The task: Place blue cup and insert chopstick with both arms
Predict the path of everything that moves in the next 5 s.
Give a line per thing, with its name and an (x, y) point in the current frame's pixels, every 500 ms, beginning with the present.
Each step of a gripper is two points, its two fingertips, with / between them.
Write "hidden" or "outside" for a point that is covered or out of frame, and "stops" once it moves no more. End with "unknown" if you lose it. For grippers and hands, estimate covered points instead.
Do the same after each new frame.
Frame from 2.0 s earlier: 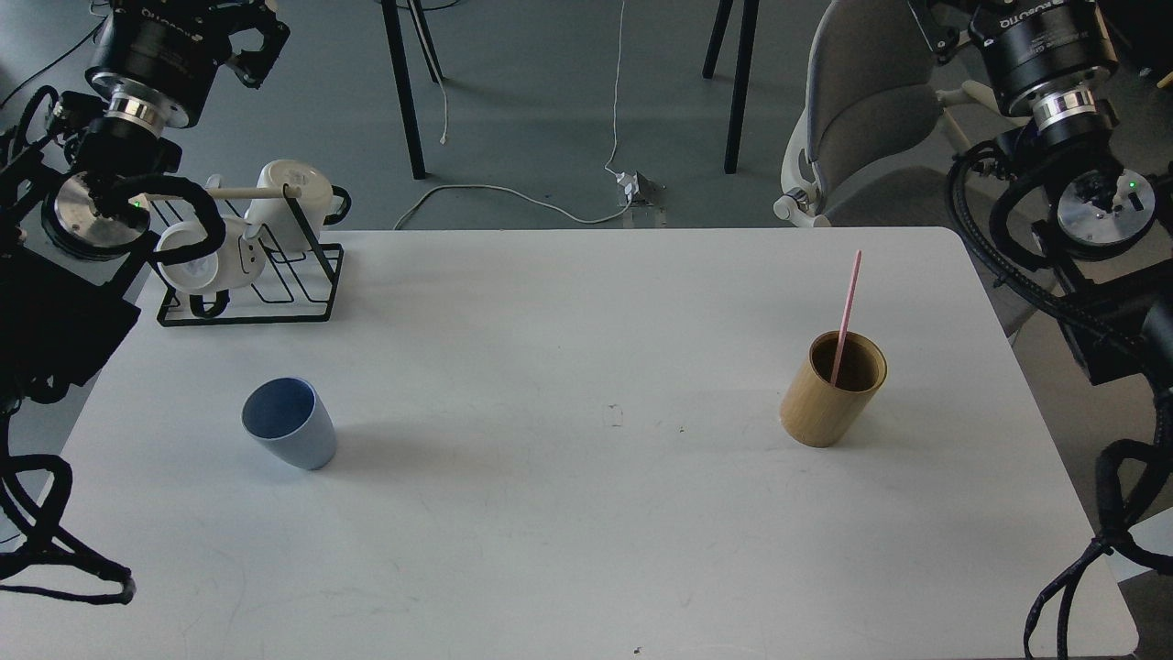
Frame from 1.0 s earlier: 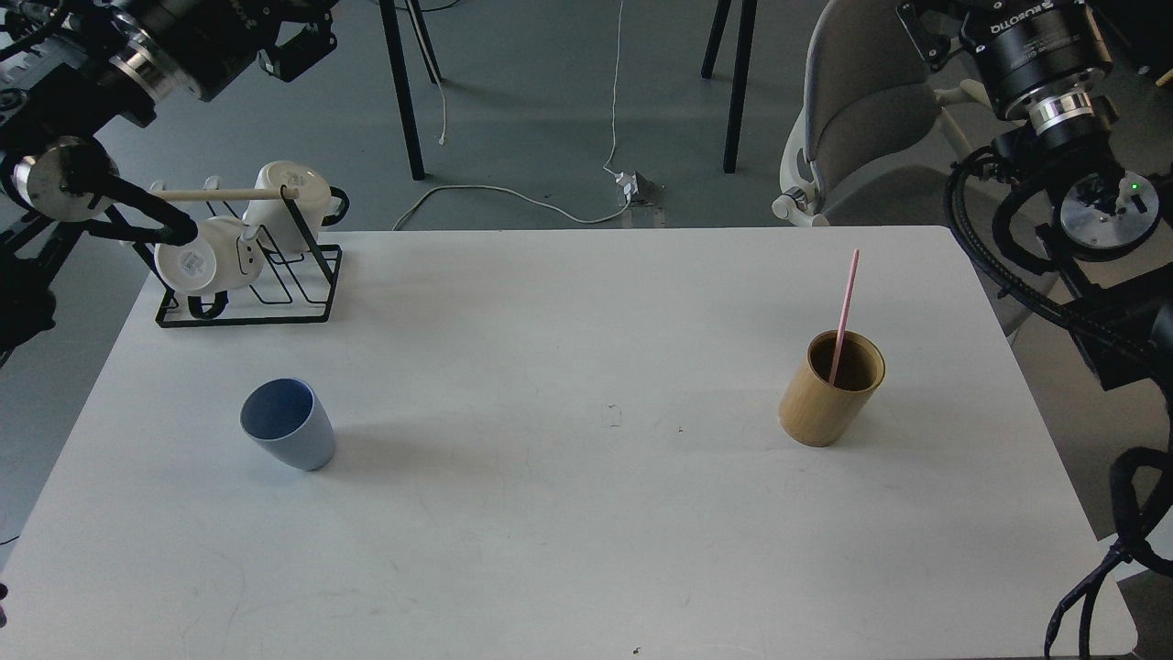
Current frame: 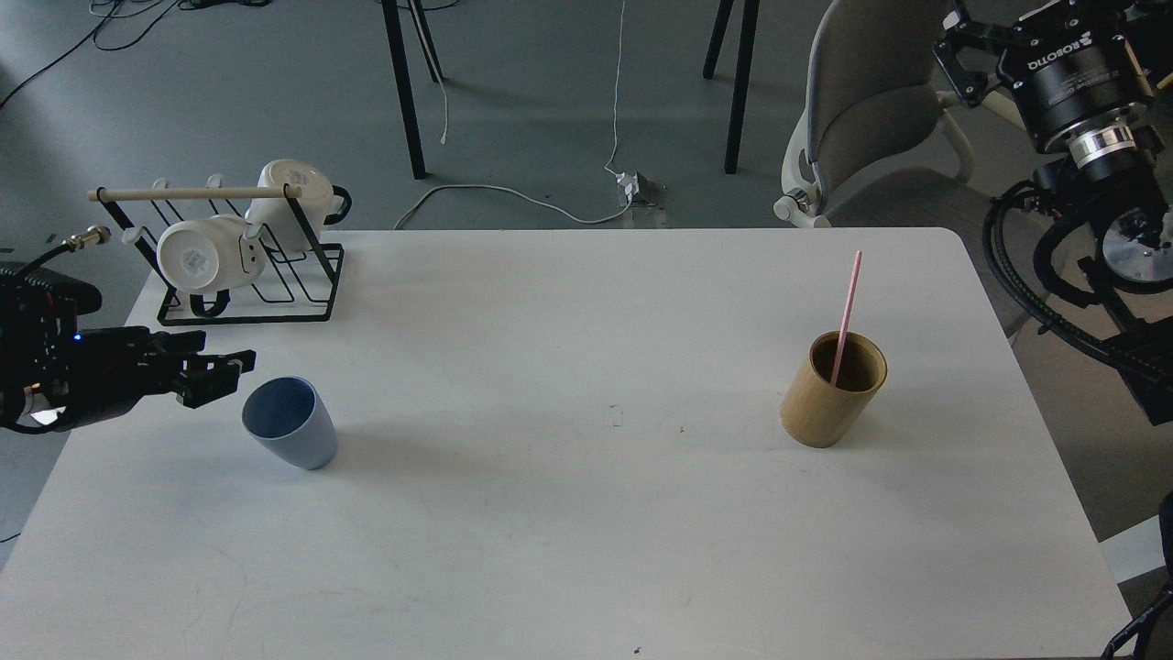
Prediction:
blue cup: (290, 424) (290, 424) (336, 397) (559, 321) (611, 403) (612, 438) (607, 447) stops
robot's left gripper: (241, 361)/(196, 345) (269, 401)/(255, 396) (275, 375)/(273, 375) (537, 271)/(536, 270) (599, 375)/(597, 372) (599, 407)/(595, 402) (605, 431)/(571, 376) (570, 101)/(531, 145) outside/(314, 38) outside/(319, 41) outside/(340, 50)
robot's right gripper: outside outside outside outside outside outside outside outside (935, 65)/(979, 101) (827, 262)/(878, 259) (829, 306)/(849, 305)

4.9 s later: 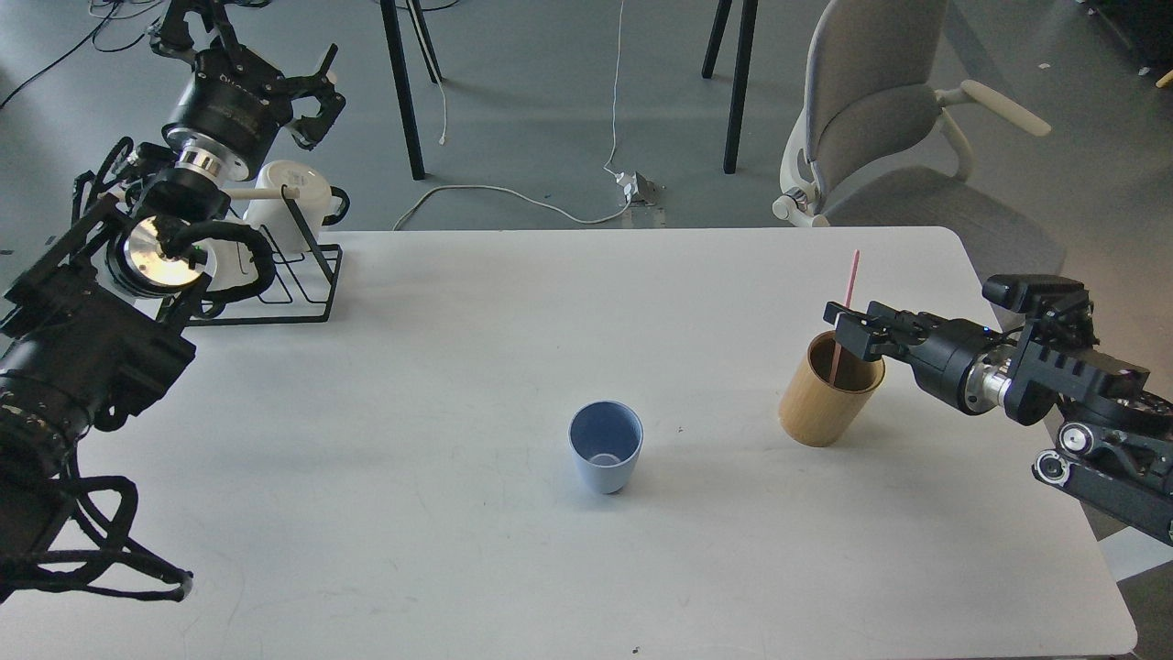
pink chopstick: (839, 341) (845, 341) (860, 284) (825, 201) (695, 240) (649, 304) (605, 367) (601, 393) stops
robot's left gripper: outside/(339, 50) outside/(339, 49) outside/(341, 55) (295, 6)/(369, 80) (309, 14)/(379, 88) (306, 16)/(376, 90) (304, 14)/(375, 88) (305, 14)/(376, 88) outside/(371, 62) outside/(352, 29) outside/(371, 36)
robot's right gripper: (829, 304)/(852, 304) (837, 304)/(838, 304) (833, 264)/(833, 264) (852, 118)/(853, 118) (605, 258)/(605, 258) (575, 306)/(577, 306) (583, 329)/(604, 323) (604, 282)/(658, 274) outside outside (1024, 35)/(936, 96)

